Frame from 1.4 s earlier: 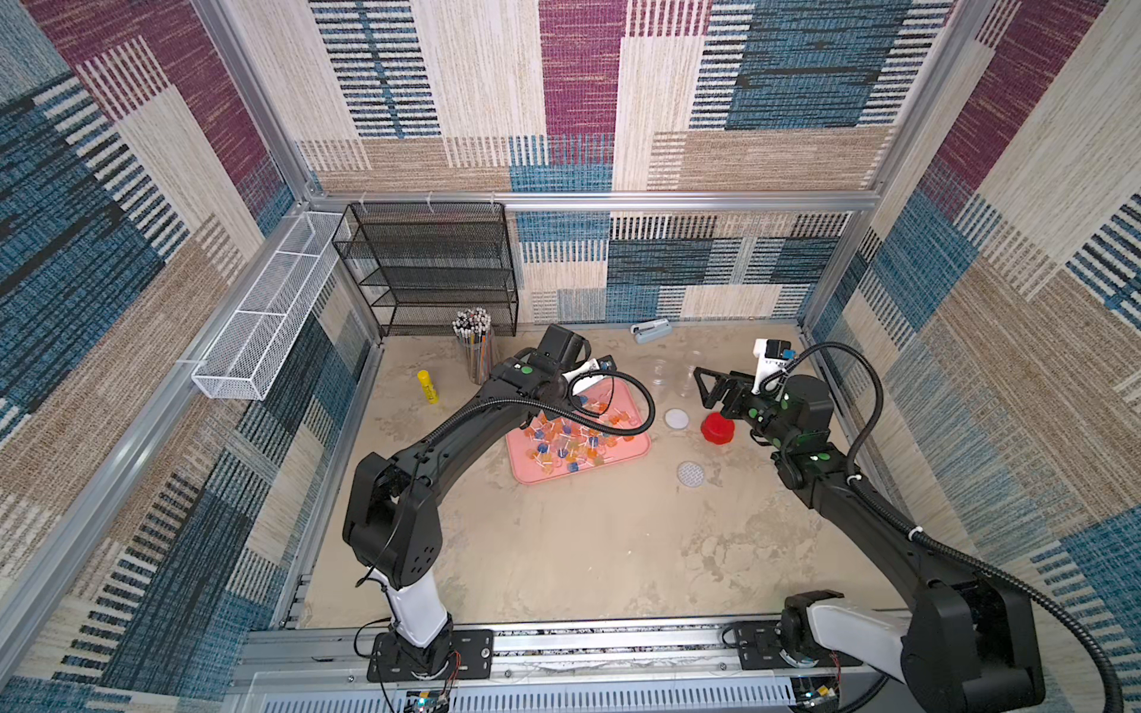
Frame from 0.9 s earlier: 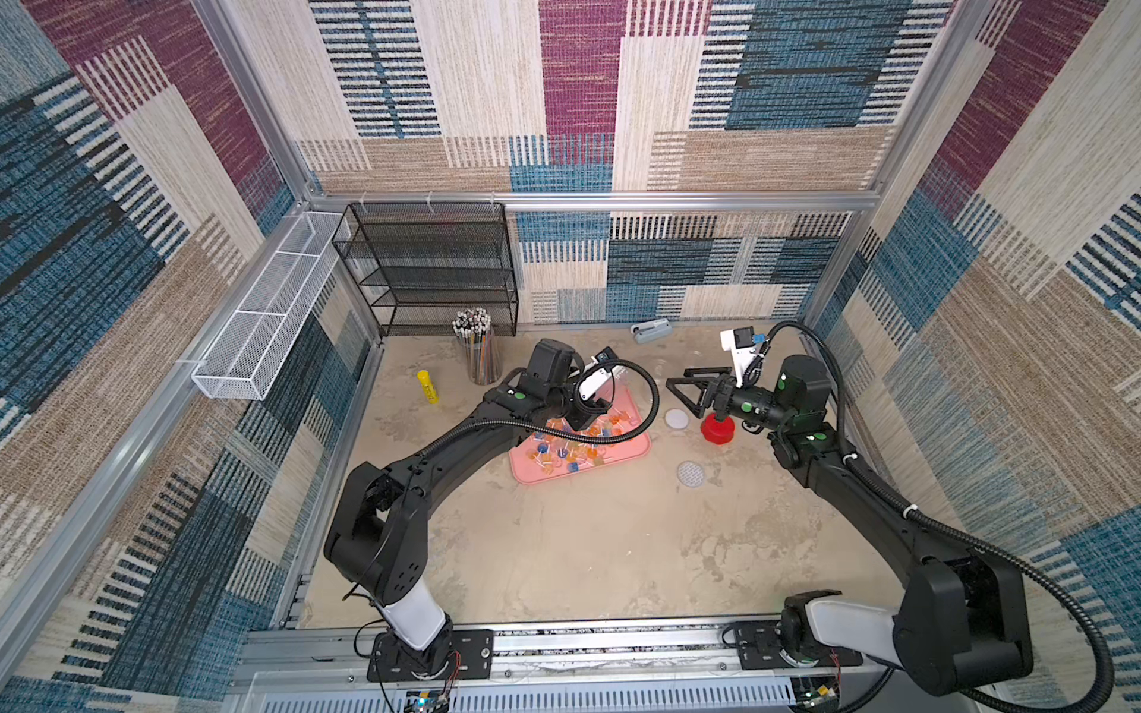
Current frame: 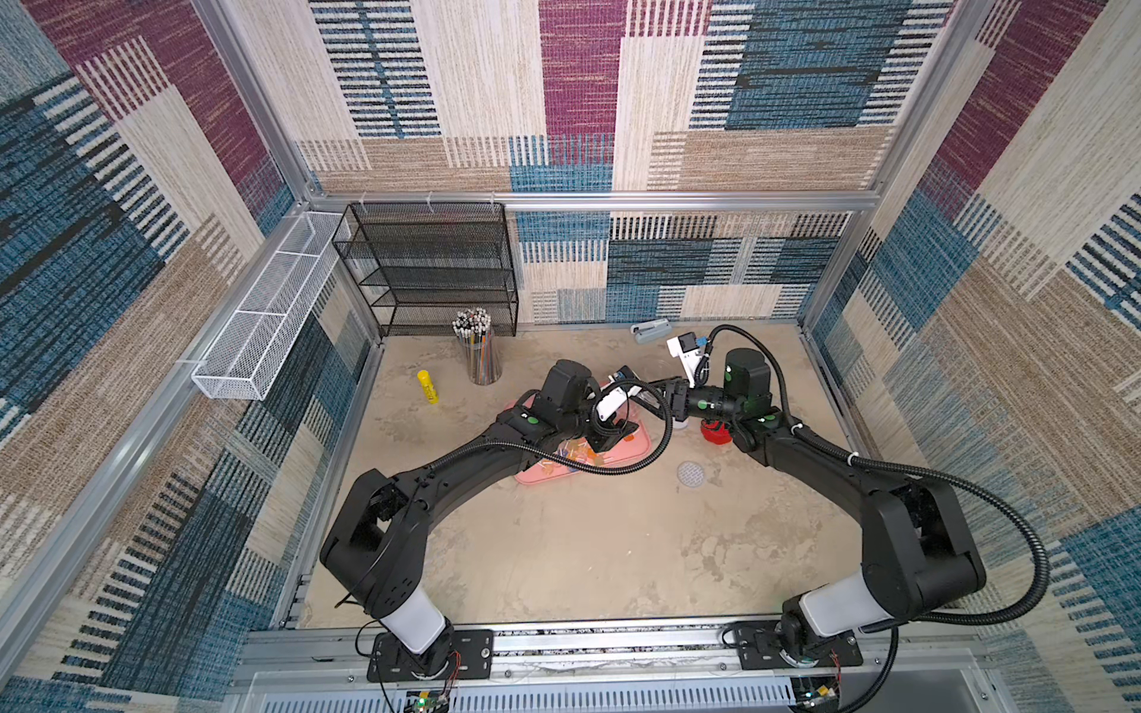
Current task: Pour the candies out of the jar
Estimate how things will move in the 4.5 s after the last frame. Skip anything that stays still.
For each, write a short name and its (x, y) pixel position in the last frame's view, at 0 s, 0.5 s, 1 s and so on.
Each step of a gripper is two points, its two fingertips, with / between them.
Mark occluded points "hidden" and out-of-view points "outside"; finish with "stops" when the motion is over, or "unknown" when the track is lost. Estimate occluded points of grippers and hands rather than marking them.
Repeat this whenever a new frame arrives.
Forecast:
clear plastic jar: (638, 403) (648, 402) (672, 399) (673, 411) (673, 423) (674, 433) stops
robot's left gripper: (621, 406)/(636, 427) (618, 401)/(641, 433) (568, 394)/(603, 423) (527, 386)/(570, 399) (526, 388)/(569, 399) (523, 387)/(566, 398) (452, 389)/(501, 389) (421, 435)/(467, 432) (433, 429)/(477, 429) (438, 427)/(481, 429)
robot's right gripper: (629, 393)/(640, 389) (631, 391)/(640, 387) (662, 383)/(681, 380) (672, 411)/(695, 408) (669, 418)/(692, 414) (662, 409)/(698, 403) (717, 371)/(759, 377) (738, 406)/(783, 412) (740, 416)/(786, 421) (735, 414)/(780, 416)

